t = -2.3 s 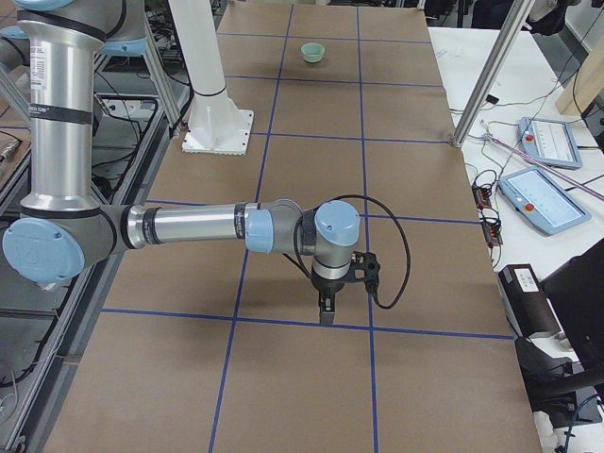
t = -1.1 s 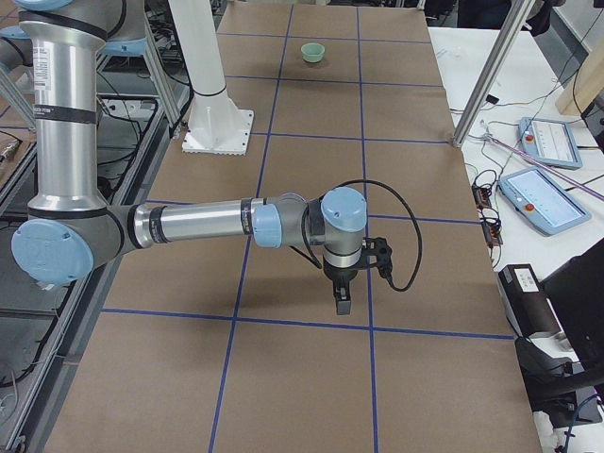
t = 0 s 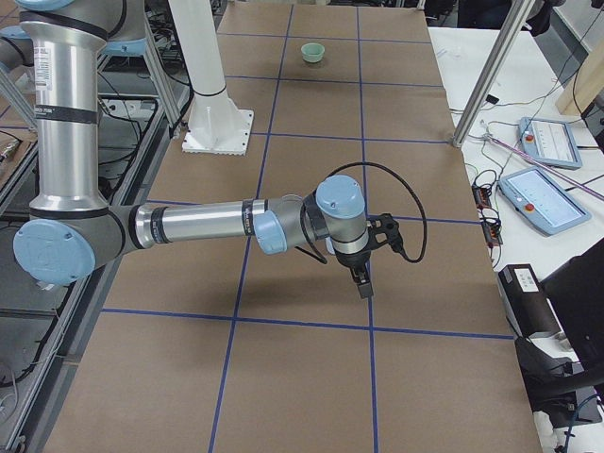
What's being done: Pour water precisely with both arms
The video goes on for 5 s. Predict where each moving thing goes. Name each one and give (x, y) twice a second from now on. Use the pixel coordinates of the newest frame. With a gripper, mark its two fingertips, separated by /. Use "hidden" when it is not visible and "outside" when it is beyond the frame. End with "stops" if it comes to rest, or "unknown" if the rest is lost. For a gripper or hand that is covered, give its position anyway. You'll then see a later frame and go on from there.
pale green bowl: (312, 53) (312, 53) (312, 53) (312, 53) (312, 53) (314, 56) (316, 60) (324, 81) (335, 109) (340, 126) (337, 132)
robot's left gripper: outside (335, 7)/(332, 13) (326, 23)/(323, 30) (322, 33)/(319, 41) (318, 41)/(314, 48) (316, 49)/(316, 49) (319, 52)/(318, 52) (336, 64)/(336, 65) (346, 100)/(346, 101) (343, 118)/(343, 119) (343, 116)/(342, 122)

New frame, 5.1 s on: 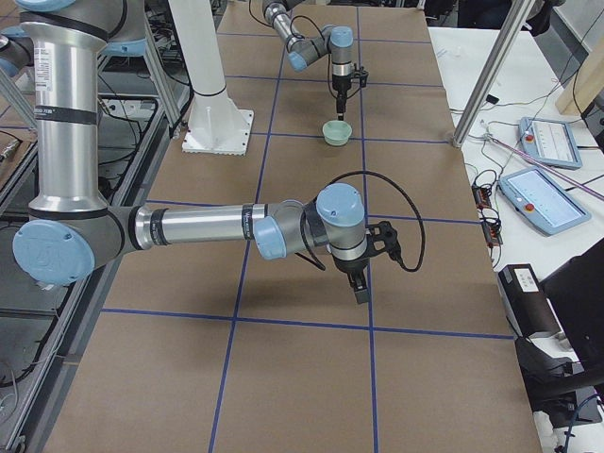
robot's left gripper: (346, 112)/(344, 119) (353, 70)/(349, 80) (360, 19)/(353, 28) outside outside outside outside stops
robot's right gripper: (352, 267)/(362, 297) (355, 243)/(359, 273) (353, 210)/(352, 237) (345, 191)/(339, 213) (336, 196)/(326, 214) (333, 208)/(321, 226) (338, 223)/(326, 241) (340, 229)/(328, 246) (344, 237)/(330, 254) (348, 242)/(336, 259) (354, 243)/(343, 257)

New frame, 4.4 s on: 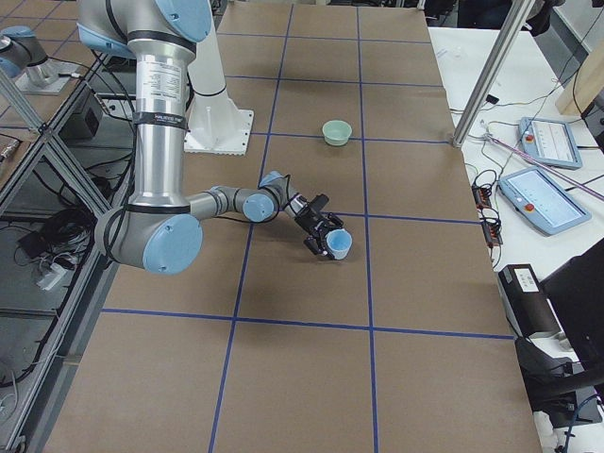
light blue cup: (338, 243) (346, 237) (354, 231) (361, 202) (356, 173) (342, 154) (327, 139) (325, 136) (322, 132) (320, 128) (318, 123)
robot's right gripper: (348, 241)/(334, 258) (352, 244)/(341, 258) (362, 228)/(355, 242) (367, 199)/(365, 213) (359, 169)/(361, 183) (341, 144)/(349, 154) (324, 134)/(337, 141) (321, 128)/(334, 134) (320, 129)/(332, 135) (317, 125)/(328, 132) (316, 122)/(326, 129)

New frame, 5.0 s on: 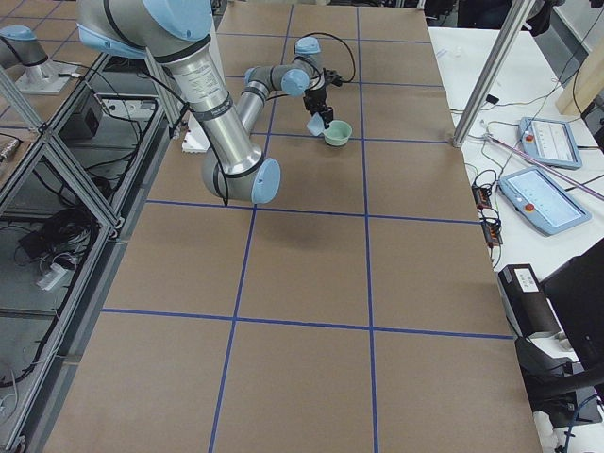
light blue cup: (318, 124) (320, 122) (322, 120) (324, 117) (325, 113) (327, 109) (327, 106) (327, 102) (330, 101) (335, 100) (339, 100)
robot's right gripper: (316, 122)/(327, 129) (317, 121)/(327, 128) (320, 119)/(330, 126) (323, 118)/(333, 124) (321, 115)/(331, 120) (323, 112)/(332, 116) (323, 107)/(333, 109) (323, 105)/(333, 107) (324, 105)/(334, 106) (335, 101)/(344, 104) (341, 98)/(349, 105)

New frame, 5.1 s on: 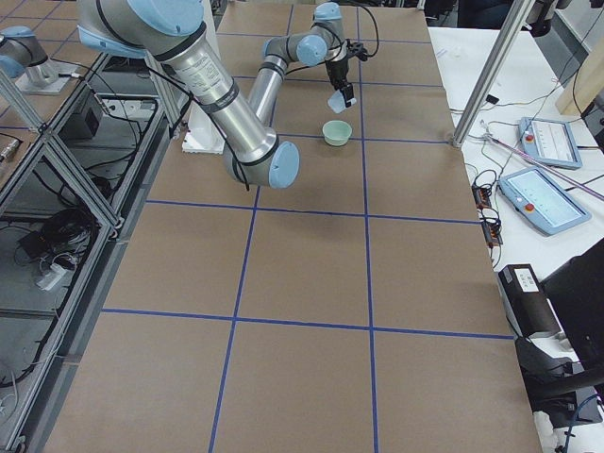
light blue cup: (340, 100) (346, 115) (351, 158) (355, 200) (354, 216) (354, 232) (354, 247) (354, 247) (354, 247) hidden hidden
robot's left gripper: outside outside outside outside outside outside outside outside outside outside/(355, 5) (356, 32)/(352, 37)
robot's right gripper: (340, 99)/(348, 107) (345, 113)/(351, 124) (351, 151)/(356, 164) (357, 203)/(360, 218) (359, 232)/(363, 249) (360, 233)/(364, 255) (366, 224)/(371, 245) (387, 227)/(396, 250) (399, 238)/(411, 263) (400, 252)/(417, 281) (381, 274)/(395, 306)

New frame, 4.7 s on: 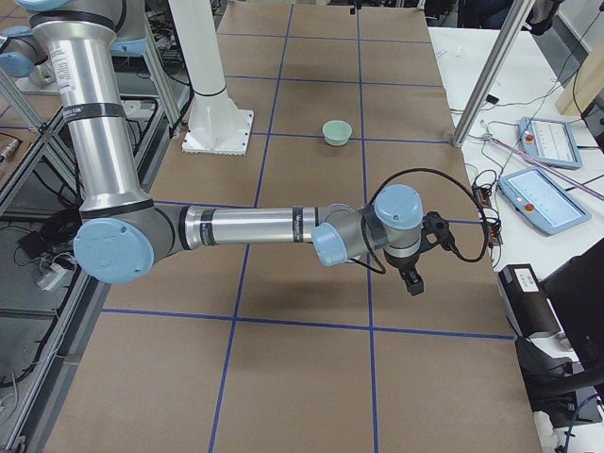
pale green bowl: (337, 133) (337, 133) (337, 133) (337, 133) (337, 133) (337, 133) (337, 120) (337, 98) (336, 75) (334, 56) (335, 57)
robot's left gripper: (359, 9)/(354, 14) (352, 48)/(351, 55) (342, 90)/(345, 100) (338, 106)/(341, 116) (337, 115)/(340, 124) (337, 123)/(337, 123) (340, 119)/(340, 119) (343, 96)/(343, 96) (340, 64)/(340, 64) (340, 46)/(340, 46) (342, 47)/(342, 47)
robot's right gripper: (395, 258)/(411, 288) (375, 287)/(387, 319) (367, 302)/(379, 335) (367, 297)/(377, 330) stops

